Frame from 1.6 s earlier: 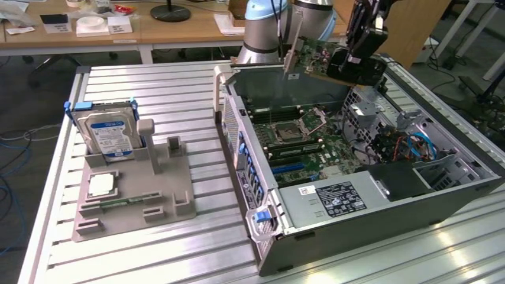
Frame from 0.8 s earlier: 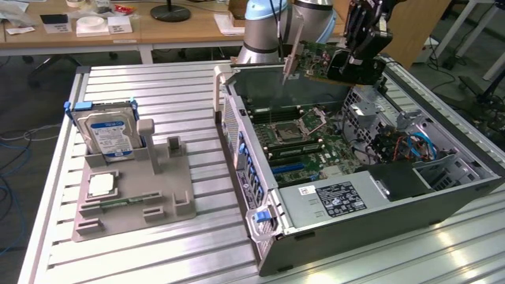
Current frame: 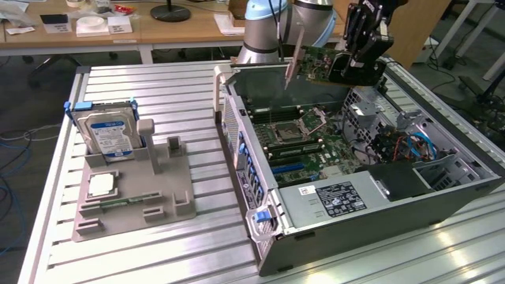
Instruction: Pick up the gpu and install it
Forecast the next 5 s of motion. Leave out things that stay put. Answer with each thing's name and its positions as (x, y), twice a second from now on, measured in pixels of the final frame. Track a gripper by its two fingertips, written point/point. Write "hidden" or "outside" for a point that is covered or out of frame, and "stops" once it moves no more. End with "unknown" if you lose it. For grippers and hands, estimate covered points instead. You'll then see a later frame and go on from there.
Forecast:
green graphics card with black cooler: (335, 65) (335, 68) (334, 72) (333, 75) (332, 79) (330, 84) (329, 88) (328, 92) (326, 96) (323, 100) (318, 105)
black robot gripper: (346, 77)/(347, 72) (346, 79)/(347, 74) (346, 82)/(346, 77) (345, 85)/(345, 80) (343, 88)/(343, 84) (342, 92)/(341, 88) (340, 96)/(339, 91) (338, 99)/(337, 95) (336, 103)/(335, 99) (333, 107)/(332, 103) (328, 111)/(327, 106)

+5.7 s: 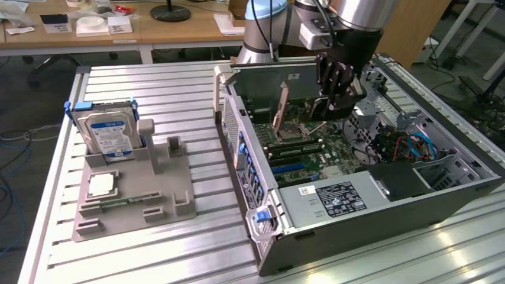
green graphics card with black cooler: (314, 110) (311, 115) (309, 120) (307, 125) (305, 130) (304, 135) (302, 138) (300, 141) (299, 144) (297, 147) (296, 149)
black robot gripper: (324, 117)/(324, 112) (321, 122)/(320, 117) (318, 126)/(317, 122) (316, 131)/(316, 126) (315, 135)/(314, 130) (313, 139)/(312, 135) (312, 143)/(311, 138) (310, 146)/(309, 141) (308, 149)/(308, 144) (307, 151)/(306, 147) (305, 154)/(305, 149)

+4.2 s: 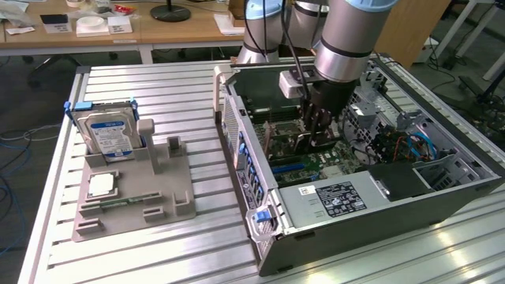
green graphics card with black cooler: (298, 145) (297, 148) (295, 150) (294, 151) (293, 152) (292, 153) (291, 154) (291, 155) (290, 156) stops
black robot gripper: (308, 150)/(307, 145) (306, 152)/(305, 148) (305, 155)/(304, 150) (303, 156)/(303, 151) (303, 157)/(302, 152) (301, 158)/(301, 153) (301, 159)/(300, 154) (300, 160)/(300, 155) stops

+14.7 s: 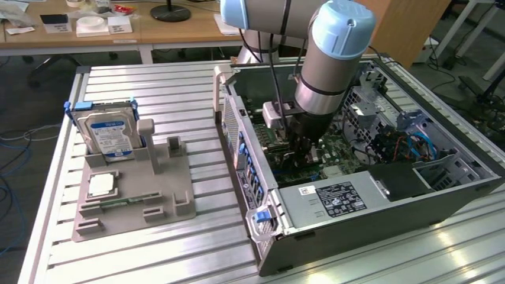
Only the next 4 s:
black robot gripper: (296, 166)/(295, 162) (296, 166)/(295, 160) (297, 166)/(295, 158) (297, 165)/(295, 156) (298, 165)/(295, 155) (299, 162)/(296, 151) (299, 157)/(296, 145) (300, 151)/(297, 140) (301, 148)/(297, 136)

